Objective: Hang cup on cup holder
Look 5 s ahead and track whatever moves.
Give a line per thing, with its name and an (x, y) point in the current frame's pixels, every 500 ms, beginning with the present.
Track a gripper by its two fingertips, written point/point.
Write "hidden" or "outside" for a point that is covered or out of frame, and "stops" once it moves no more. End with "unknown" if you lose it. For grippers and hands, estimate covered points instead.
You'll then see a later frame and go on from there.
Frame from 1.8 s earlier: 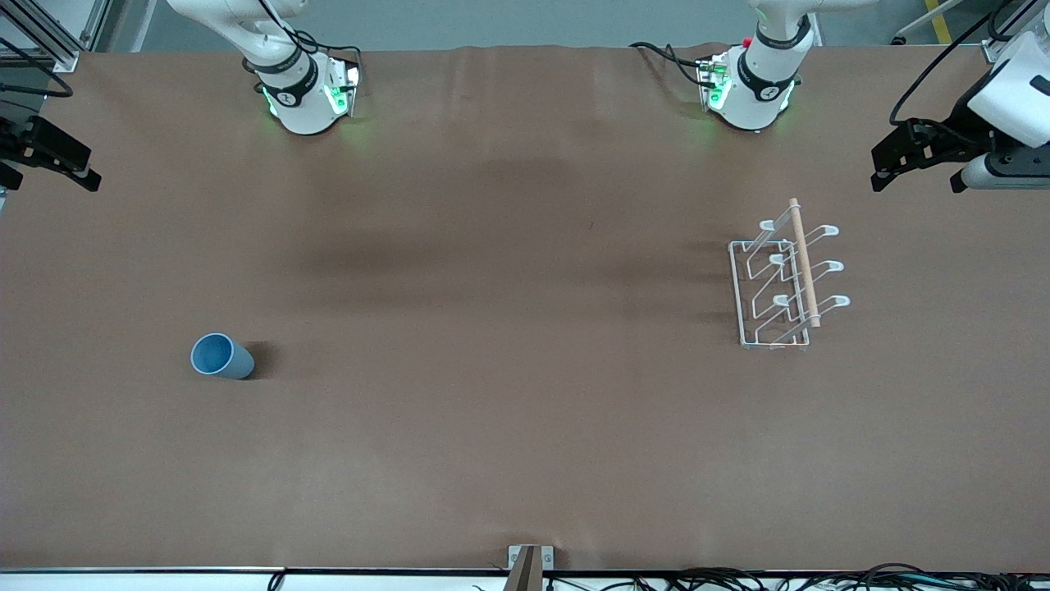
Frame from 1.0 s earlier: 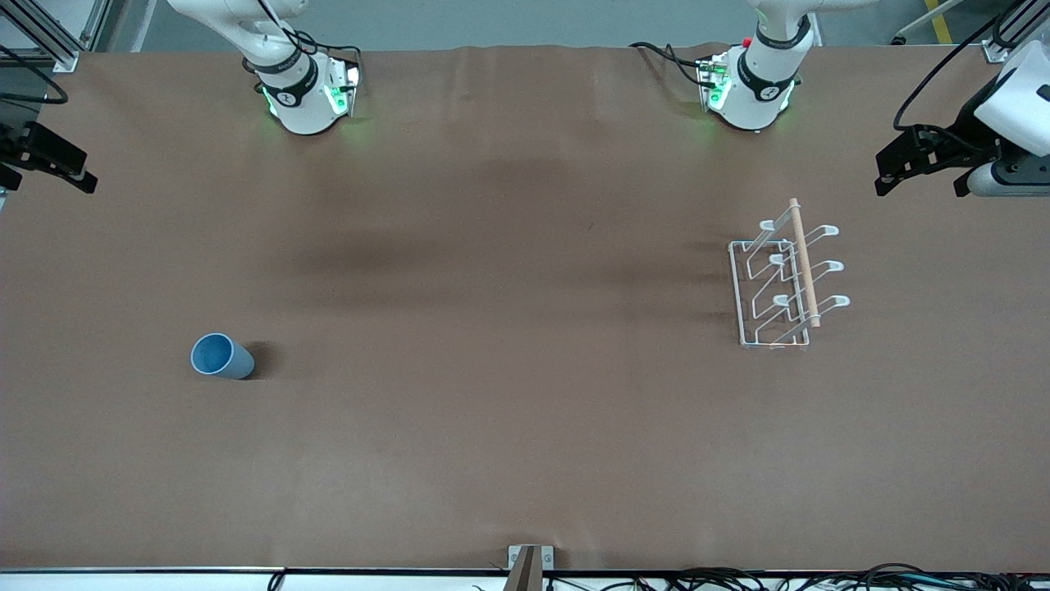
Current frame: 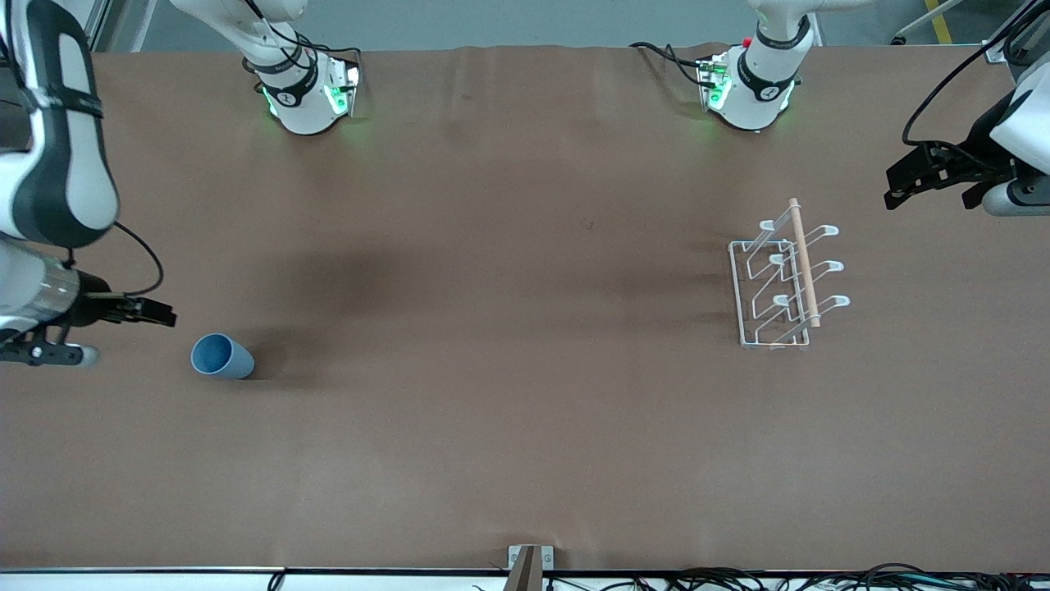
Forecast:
blue cup: (221, 356) (221, 356) (221, 356) (221, 356) (229, 344) (310, 293) (385, 242) (417, 200) (449, 157) stops
robot's left gripper: (889, 205)/(961, 204) (872, 208)/(942, 209) (846, 216)/(915, 220) (835, 216)/(903, 221) (812, 188)/(879, 198) (806, 167)/(874, 179) (727, 139)/(793, 164) (546, 90)/(594, 135) (474, 116)/(501, 169) (460, 133)/(481, 187) (441, 137)/(460, 190)
robot's right gripper: (118, 316)/(168, 319) (155, 344)/(199, 346) (172, 351)/(207, 353) (200, 355)/(207, 355) (190, 349)/(192, 349) (265, 309)/(267, 309) (381, 248)/(383, 247) (429, 213)/(430, 212) (438, 169)/(439, 168) stops

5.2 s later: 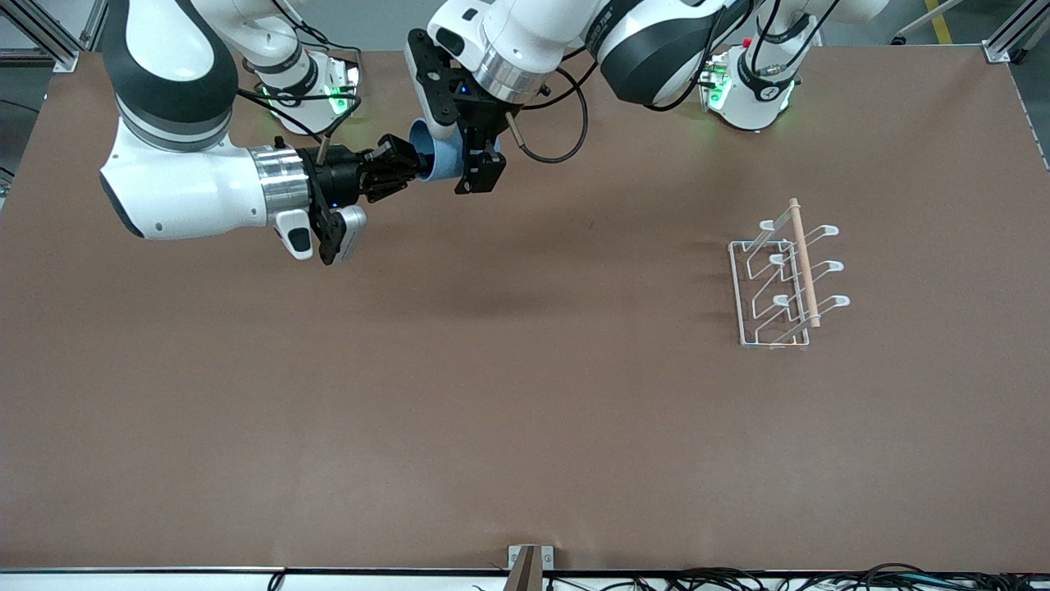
blue cup: (453, 151) (462, 161) (513, 197) (609, 252) (697, 275) (780, 290) (801, 285) (805, 286) (804, 292) stops
robot's left gripper: (441, 137)/(459, 191) (442, 145)/(454, 188) (482, 168)/(494, 212) (598, 235)/(614, 276) (698, 262)/(711, 301) (781, 282)/(790, 320) (810, 273)/(814, 312) (819, 274)/(821, 313) (820, 281)/(821, 319) stops
robot's right gripper: (441, 163)/(442, 161) (441, 166)/(442, 164) (446, 184)/(458, 167) (381, 204)/(402, 176) (249, 256)/(283, 243) (137, 261)/(190, 251) (57, 235)/(126, 227) (68, 189)/(141, 192) (55, 185)/(128, 191) (26, 191)/(101, 195) (29, 191)/(103, 195)

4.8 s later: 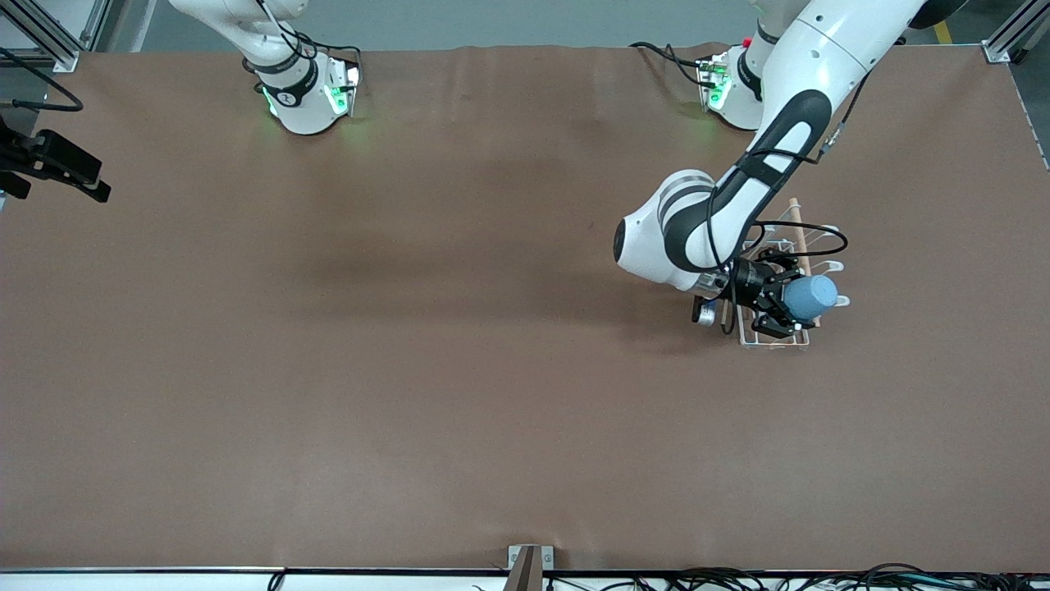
blue cup: (802, 300) (801, 298) (799, 296) (786, 301) (761, 309) stops
robot's left gripper: (816, 287)/(814, 325) (818, 282)/(816, 320) (817, 281)/(814, 319) (808, 276)/(806, 322) (804, 278)/(804, 324) (770, 275)/(793, 316) (733, 278)/(777, 314) (729, 263)/(791, 280) (793, 260)/(870, 267) (854, 211)/(927, 213) (862, 184)/(932, 184)
robot's right gripper: (30, 192)/(104, 195) (24, 193)/(99, 196) (2, 191)/(77, 194) (2, 180)/(77, 182) (4, 187)/(78, 189) stops

